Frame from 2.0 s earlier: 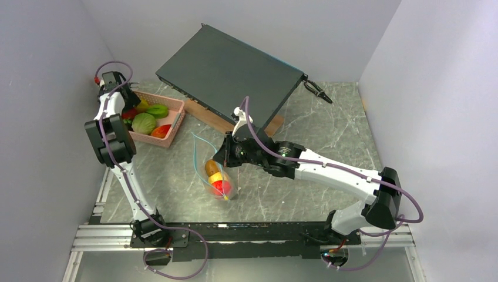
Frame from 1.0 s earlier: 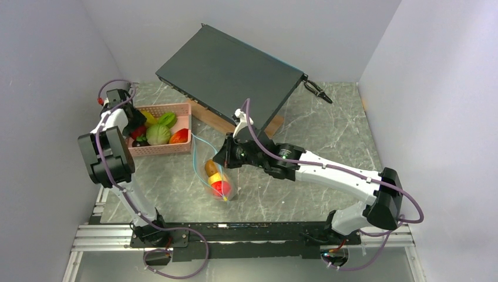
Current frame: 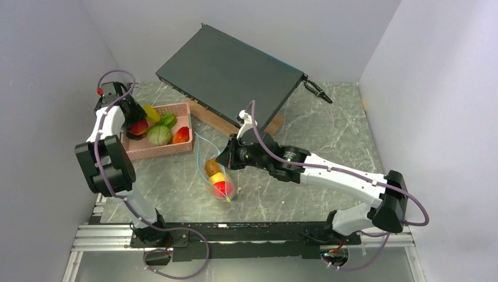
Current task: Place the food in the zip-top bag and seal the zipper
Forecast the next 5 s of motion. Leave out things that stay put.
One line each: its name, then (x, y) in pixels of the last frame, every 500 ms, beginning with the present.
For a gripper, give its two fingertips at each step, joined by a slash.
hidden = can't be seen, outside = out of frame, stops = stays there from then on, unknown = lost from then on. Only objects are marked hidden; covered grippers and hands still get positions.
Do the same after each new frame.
red apple: (138, 127) (139, 129) (139, 130) (156, 126) (187, 132) (204, 144) (205, 152) (205, 157) (214, 167) stops
brown potato: (212, 167) (213, 167) (213, 167) (213, 167) (213, 167) (215, 167) (220, 168) (222, 172) (228, 183) stops
robot's left gripper: (130, 128)/(143, 118) (131, 136)/(149, 124) (130, 132)/(145, 123) (151, 128)/(166, 120) (189, 131)/(200, 134) (213, 142)/(220, 150) (208, 149)/(218, 156) (205, 151)/(219, 158) (201, 149)/(216, 158) (160, 139)/(184, 140) (137, 145)/(162, 133)

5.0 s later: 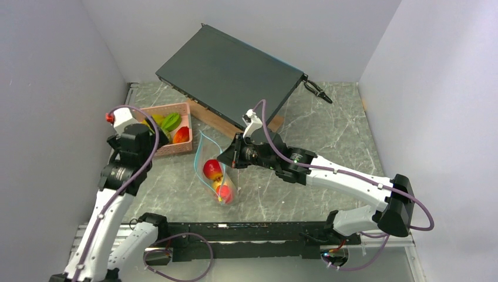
dark purple mangosteen: hidden hidden (135, 132) (135, 132) (134, 132) (133, 132) (133, 132) (130, 129) (128, 123) hidden (198, 143)
robot's left gripper: (135, 145)/(159, 132) (120, 145)/(136, 126) (120, 131)/(133, 113) (123, 137)/(136, 121) (126, 139)/(138, 125) (126, 134)/(136, 124) (126, 138)/(139, 125) (127, 137)/(138, 127) (126, 125)/(137, 115) (154, 131)/(166, 122) (196, 146)/(204, 148)

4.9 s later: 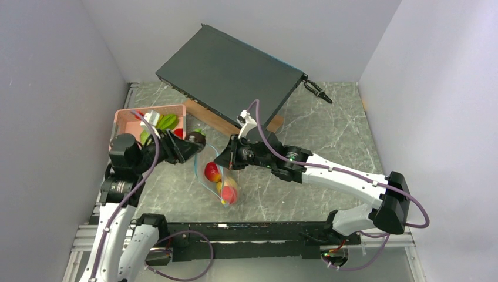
dark purple mangosteen: (195, 140) (204, 154) (207, 167) (211, 185) stops
red-orange mango: (175, 137) (175, 137) (175, 137) (175, 137) (175, 137) (175, 137) (175, 137) (175, 137) (176, 137) (174, 138) (166, 142)
robot's left gripper: (194, 144)/(202, 145) (204, 158)/(212, 162) (200, 162)/(210, 167) (197, 161)/(210, 168) (175, 152)/(194, 155) (139, 159)/(163, 147) (144, 143)/(164, 130) (153, 123)/(167, 110) (164, 130)/(175, 120) (166, 129)/(178, 121) (157, 129)/(169, 124)

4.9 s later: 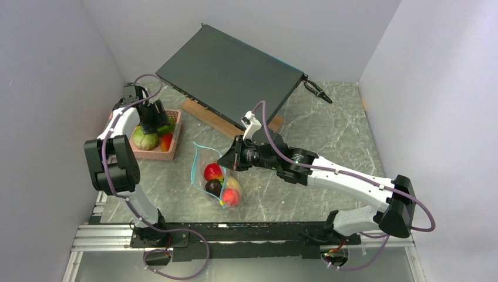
red-orange mango: (166, 142) (167, 142) (166, 143) (166, 143) (164, 142) (168, 143) (184, 148) (200, 159) (207, 166) (217, 171) (223, 175)
robot's left gripper: (158, 131)/(170, 125) (159, 129)/(167, 126) (161, 142)/(173, 137) (164, 142)/(174, 139) (159, 135)/(170, 131) (156, 134)/(167, 131) (182, 140)/(190, 139) (195, 147)/(200, 149) (202, 159)/(206, 156) (201, 161)/(209, 157) (177, 151)/(192, 149)

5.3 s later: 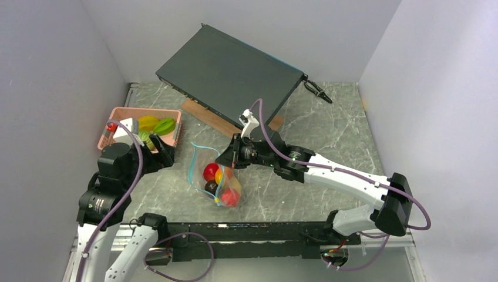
green starfruit: (164, 126) (164, 126) (164, 126) (164, 126) (164, 126) (164, 127) (166, 127) (168, 127) (168, 128) (173, 126) (174, 127)
robot's left gripper: (153, 152)/(175, 147) (132, 150)/(157, 141) (131, 130)/(149, 117) (149, 130)/(163, 118) (154, 124)/(167, 114) (152, 128)/(166, 119) (158, 128)/(170, 121) (160, 131)/(173, 125) (163, 131)/(175, 125) (172, 133)/(179, 127) (164, 129)/(176, 121)

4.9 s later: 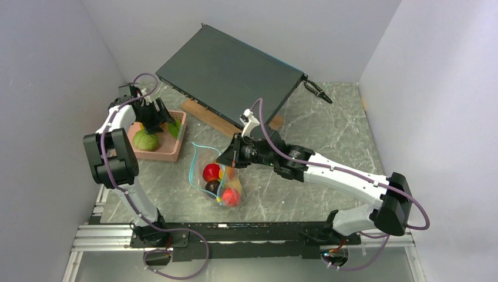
green starfruit: (174, 127) (174, 128) (170, 129) (167, 130) (169, 134) (193, 154) (200, 163) (207, 171) (212, 176) stops
robot's left gripper: (163, 130)/(176, 122) (167, 129)/(179, 123) (171, 129)/(178, 125) (161, 127)/(169, 123) (163, 128)/(171, 127) (188, 150)/(193, 150) (205, 161)/(209, 160) (201, 162)/(210, 159) (189, 152)/(203, 150) (148, 142)/(174, 138) (126, 133)/(146, 121)

